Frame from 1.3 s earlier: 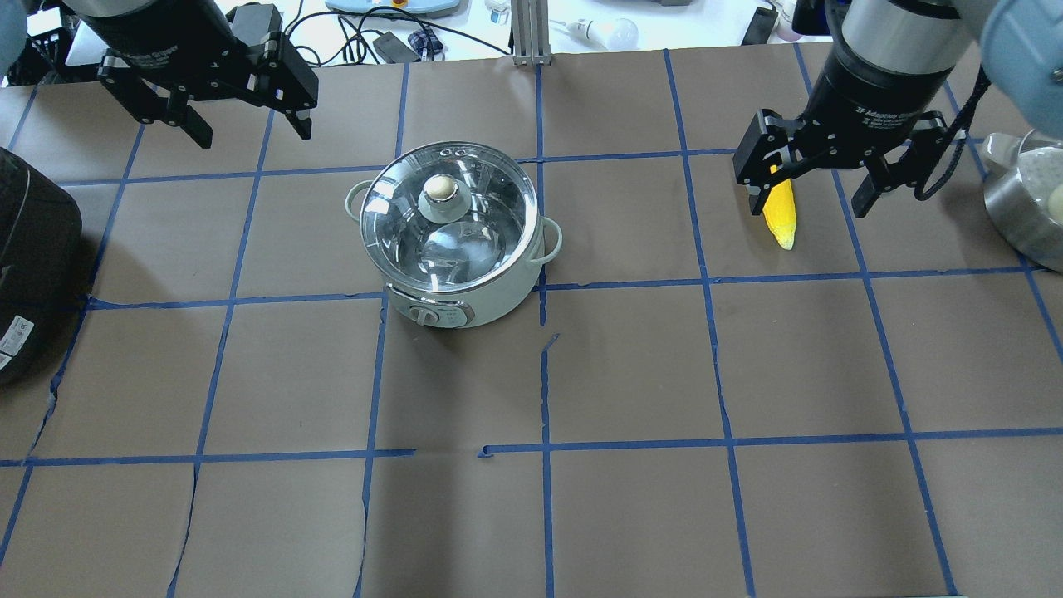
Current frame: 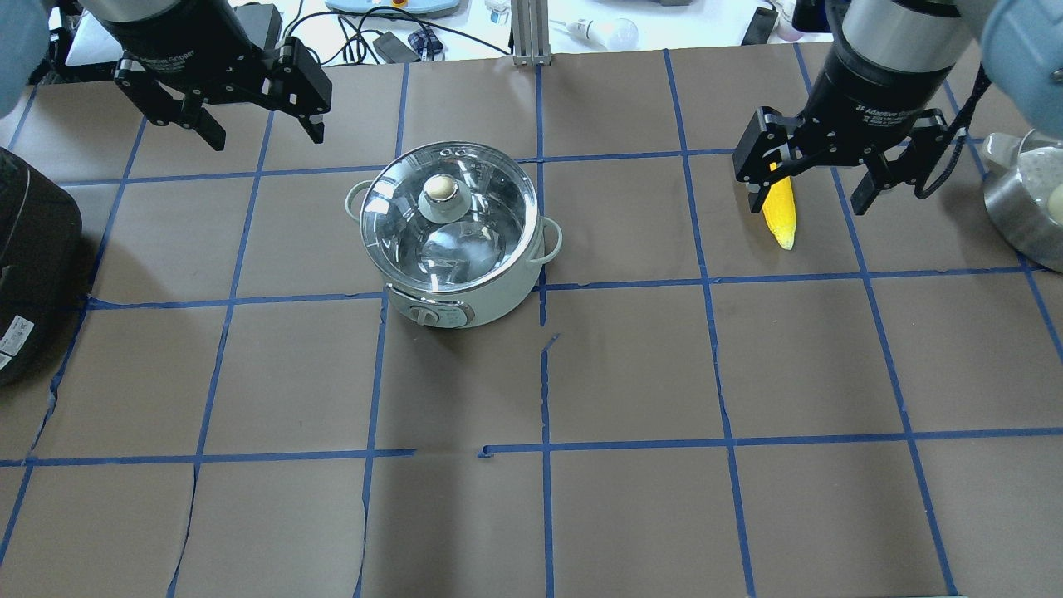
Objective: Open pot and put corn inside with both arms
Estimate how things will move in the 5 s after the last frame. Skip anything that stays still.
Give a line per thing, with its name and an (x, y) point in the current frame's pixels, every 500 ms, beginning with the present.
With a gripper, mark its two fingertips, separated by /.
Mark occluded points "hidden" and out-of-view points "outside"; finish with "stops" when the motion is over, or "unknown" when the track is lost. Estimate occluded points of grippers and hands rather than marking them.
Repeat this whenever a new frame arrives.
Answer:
robot's left gripper: (227, 144)/(317, 136) (226, 144)/(317, 136) (231, 147)/(320, 137) (292, 145)/(373, 129) (373, 164)/(444, 151) (395, 179)/(460, 166) (416, 200)/(480, 190) (420, 197)/(484, 189) (419, 196)/(480, 190) (422, 195)/(460, 190) (420, 186)/(455, 181)
robot's right gripper: (757, 206)/(851, 208) (757, 206)/(851, 208) (757, 206)/(851, 208) (757, 207)/(850, 209) (763, 204)/(856, 205) (789, 172)/(876, 172) (790, 154)/(863, 153) (765, 166)/(827, 164) (755, 175)/(813, 173) (754, 185)/(807, 183) (760, 191)/(796, 190)

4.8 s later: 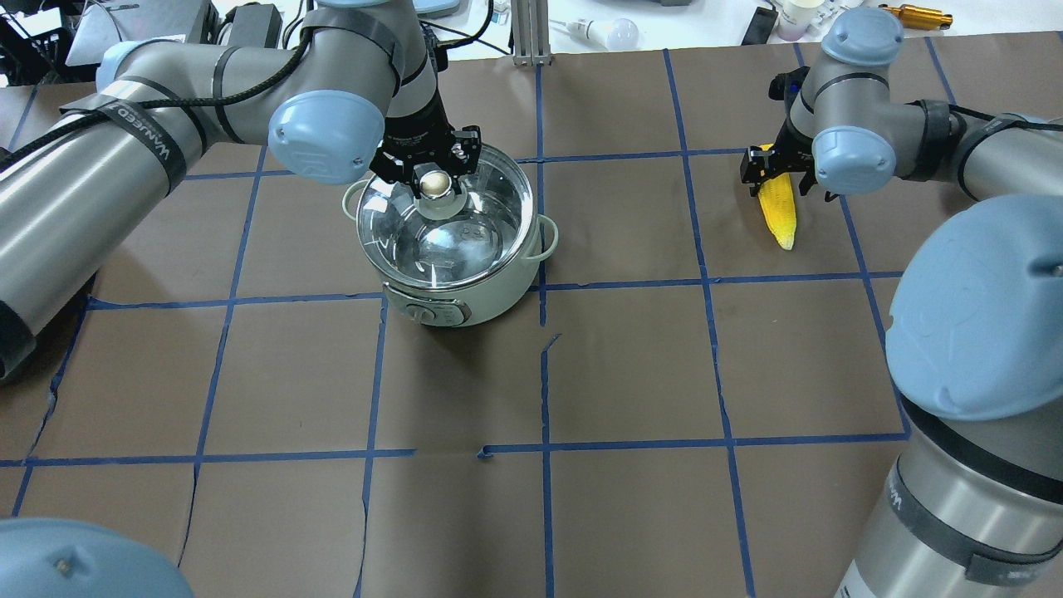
glass pot lid: (445, 216) (420, 201) (283, 191) (205, 238) (216, 268) (220, 282) (220, 288) stops
yellow corn cob: (774, 196) (777, 192) (758, 159) (622, 137) (504, 176) (462, 199) (460, 214) (458, 228) stops
robot's left gripper: (421, 192)/(456, 187) (401, 176)/(436, 169) (256, 168)/(291, 164) (176, 218)/(208, 216) (193, 256)/(222, 257) (194, 265)/(223, 266) (192, 270)/(222, 270) (185, 270)/(222, 269) (168, 257)/(227, 255) (178, 204)/(245, 203) (227, 156)/(308, 154)
robot's right gripper: (756, 189)/(803, 189) (766, 188)/(791, 188) (745, 148)/(767, 149) (602, 119)/(627, 121) (472, 155)/(497, 153) (446, 181)/(471, 179) (426, 189)/(488, 182) (450, 174)/(517, 166) (564, 132)/(640, 132) (696, 149)/(779, 148) (742, 173)/(832, 169)

